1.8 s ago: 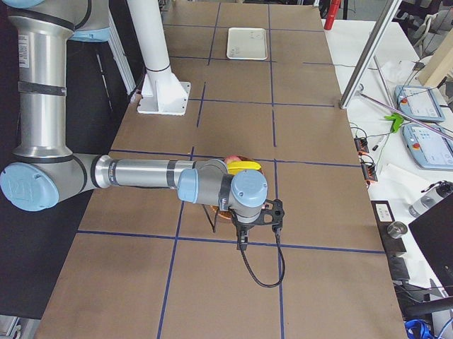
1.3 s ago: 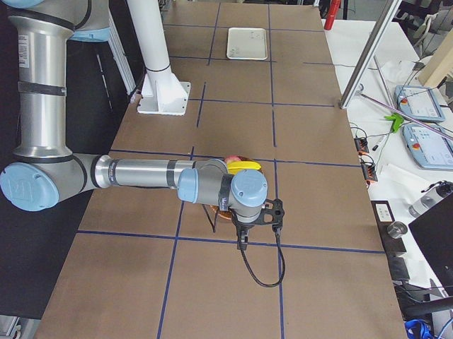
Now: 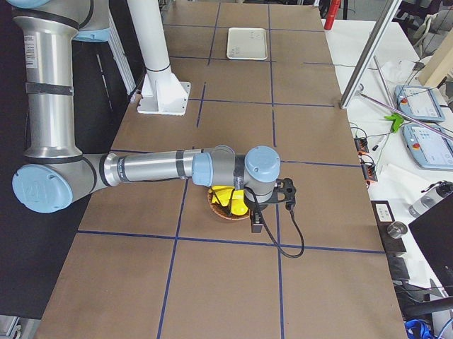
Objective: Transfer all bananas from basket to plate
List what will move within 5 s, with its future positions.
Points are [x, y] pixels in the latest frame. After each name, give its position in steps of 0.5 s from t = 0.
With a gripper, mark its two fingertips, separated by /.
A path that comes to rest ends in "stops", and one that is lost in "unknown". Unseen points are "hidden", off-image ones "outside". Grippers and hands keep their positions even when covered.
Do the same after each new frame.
robot's right gripper: [252, 201]/[254, 227] [254, 188]/[259, 212] [247, 177]/[250, 200] [236, 176]/[237, 197] [232, 181]/[232, 201] [231, 185]/[232, 202] [230, 188]/[230, 204] [228, 188]/[229, 205] stops

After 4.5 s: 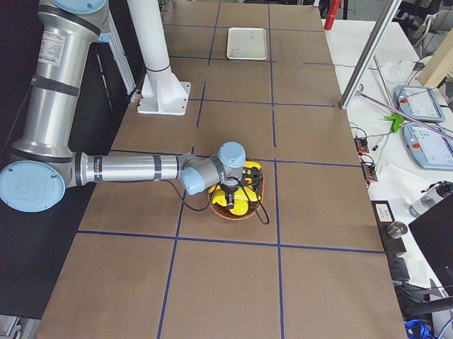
yellow banana: [241, 195] [241, 195] [245, 194] [255, 184] [267, 144] [274, 109] [263, 87] [254, 70] [248, 66] [243, 62] [241, 60]
robot's left gripper: outside outside outside outside outside/[256, 1] [261, 16]/[263, 19] [267, 32]/[272, 30] [263, 39]/[269, 33] [252, 49]/[256, 42] [245, 59]/[248, 53] [241, 63]/[244, 57]
robot's right gripper: [228, 189]/[229, 205] [228, 191]/[228, 203] [229, 193]/[230, 201] [240, 189]/[241, 197] [259, 153]/[260, 161] [265, 104]/[265, 111] [255, 83]/[254, 90] [239, 67]/[239, 74] [229, 63]/[229, 69] stops

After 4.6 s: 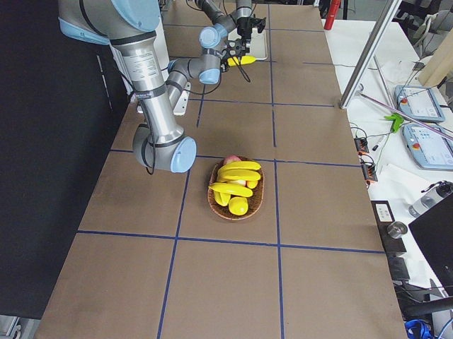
yellow banana: [241, 61] [241, 60] [241, 60] [242, 59] [244, 55] [247, 45] [250, 36] [252, 30] [250, 33] stops
robot's left gripper: [244, 61]/[247, 54] [240, 64]/[243, 58] [238, 66]/[240, 62] [239, 65]/[240, 63] [250, 63]/[251, 62] [261, 51]/[263, 51] [256, 33]/[257, 35] [251, 31]/[252, 33] [251, 31]/[252, 34] [251, 28]/[253, 34] [251, 23]/[254, 29]
robot's right gripper: [227, 60]/[228, 67] [227, 60]/[228, 66] [227, 59]/[228, 66] [227, 55]/[228, 68] [227, 50]/[228, 68] [234, 59]/[234, 77] [245, 70]/[244, 87] [246, 71]/[246, 88] [247, 71]/[246, 88] [248, 73]/[247, 90] [245, 97]/[247, 114]

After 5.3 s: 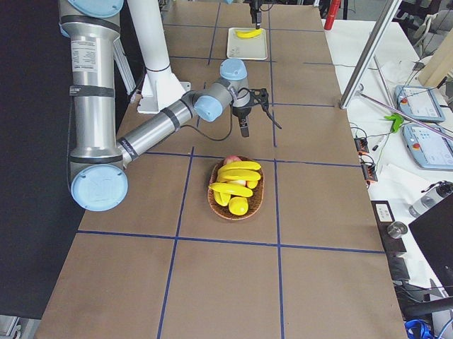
yellow banana: [231, 189] [231, 189] [231, 189] [231, 189] [231, 189] [231, 189] [231, 190] [238, 189] [251, 187] [259, 148] [267, 104]
robot's left gripper: [253, 25]/[257, 30] [248, 40]/[253, 45] [246, 44]/[251, 49] stops
robot's right gripper: [244, 120]/[246, 137] [233, 145]/[231, 165] [228, 163]/[225, 184] [230, 172]/[226, 192] [230, 176]/[225, 196] [227, 177]/[223, 197] [226, 180]/[222, 197] [227, 184]/[225, 192] [241, 182]/[239, 192] [257, 142]/[257, 151] [261, 100]/[261, 107]

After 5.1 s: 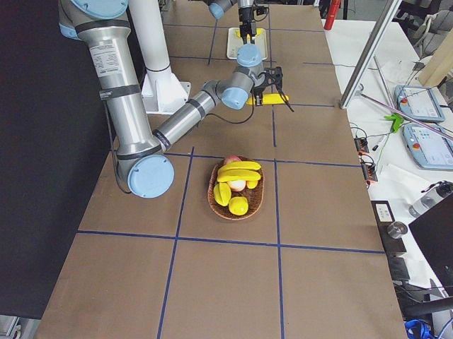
yellow banana: [268, 100] [259, 84] [250, 68] [245, 60] [244, 59] [243, 58] [245, 53] [249, 47] [251, 41] [247, 37] [247, 38]
robot's left gripper: [245, 47]/[252, 46] [247, 49]/[257, 47] [249, 55]/[259, 52] [244, 60]/[254, 58] [242, 63]/[249, 62] [245, 63]/[249, 62] [251, 64]/[255, 64] [257, 57]/[260, 59] [253, 42]/[255, 45] [251, 38]/[252, 41] [251, 36]/[252, 39]
robot's right gripper: [260, 96]/[260, 104] [242, 72]/[242, 79] [233, 61]/[234, 68] [232, 59]/[233, 66] [231, 58]/[232, 65] [230, 55]/[231, 66] [227, 48]/[228, 65] [226, 49]/[227, 66] [233, 58]/[233, 75] [235, 61]/[235, 78] [236, 62]/[236, 78]

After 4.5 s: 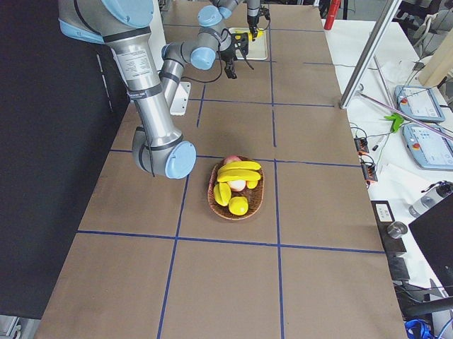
robot's left gripper: [251, 38]/[252, 41] [251, 36]/[252, 39] [252, 32]/[255, 40] [252, 32]/[255, 39] [251, 39]/[256, 46] [244, 49]/[251, 55] [245, 52]/[250, 55] stops
robot's right gripper: [235, 61]/[235, 78] [236, 62]/[236, 78] [237, 70]/[236, 86] [235, 99]/[235, 114] [230, 121]/[233, 137] [235, 140]/[239, 157] [238, 154]/[240, 172] [239, 159]/[239, 178] [230, 165]/[229, 182] [226, 168]/[227, 182] [225, 169]/[226, 183]

